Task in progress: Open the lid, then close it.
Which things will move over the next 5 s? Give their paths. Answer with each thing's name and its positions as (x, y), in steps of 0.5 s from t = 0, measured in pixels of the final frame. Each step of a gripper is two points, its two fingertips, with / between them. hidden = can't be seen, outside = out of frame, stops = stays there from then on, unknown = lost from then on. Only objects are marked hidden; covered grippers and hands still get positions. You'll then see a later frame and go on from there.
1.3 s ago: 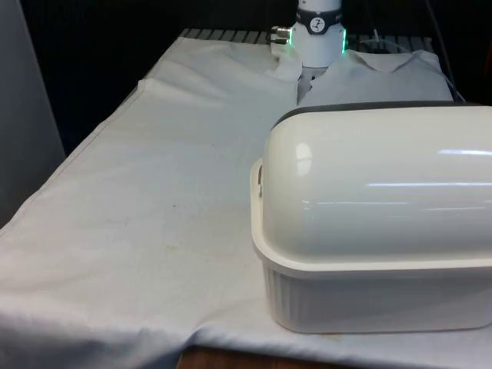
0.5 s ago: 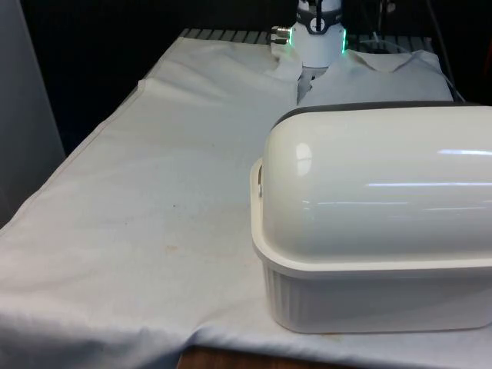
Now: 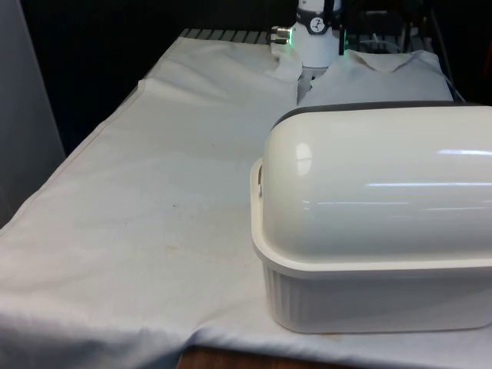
black two-finger gripper: (341, 55)/(406, 53) (346, 75)/(410, 74) (351, 96)/(414, 95) (359, 116)/(413, 114) (378, 125)/(396, 124) (385, 131)/(391, 131) (381, 134)/(386, 134) (372, 136)/(377, 136) (368, 137)/(373, 137) (370, 132)/(375, 132) (373, 125)/(378, 125)

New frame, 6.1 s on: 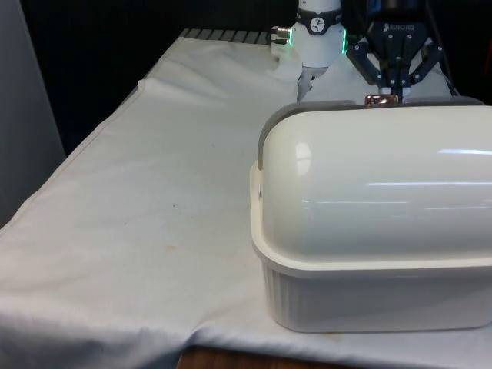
gray box lid with copper handle: (385, 134) (387, 139) (389, 143) stops
black two-finger gripper: (394, 111)/(400, 111) (403, 101)/(409, 101) (411, 87)/(419, 87) (422, 68)/(430, 68) (439, 32)/(446, 32) outside outside outside outside (398, 32)/(404, 32) (402, 47)/(409, 47)

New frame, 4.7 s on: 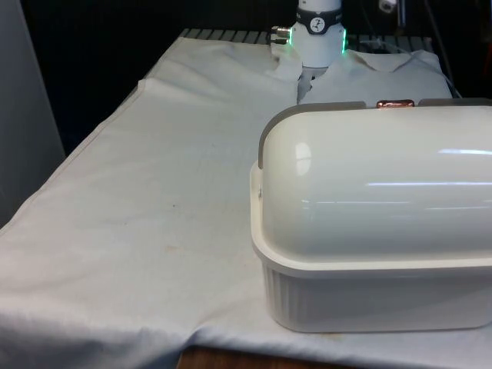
gray box lid with copper handle: (391, 146) (391, 146) (391, 146) (391, 146) (391, 146) (390, 146) (388, 141) (387, 136) (385, 131) (383, 127) (382, 127)
black two-finger gripper: (398, 32)/(404, 32) (405, 57)/(412, 57) (412, 82)/(420, 82) (410, 104)/(419, 104) (397, 110)/(407, 110) (388, 111)/(397, 111) (383, 110)/(392, 110) (379, 109)/(387, 109) (373, 110)/(381, 110) (368, 112)/(375, 112) (364, 117)/(371, 117)

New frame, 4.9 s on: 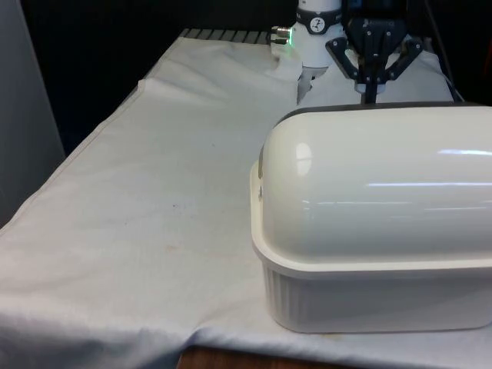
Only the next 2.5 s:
black two-finger gripper: (364, 116)/(371, 116) (364, 120)/(370, 120) (363, 123)/(369, 123) (360, 125)/(369, 125) (352, 123)/(374, 123) (344, 122)/(380, 121)

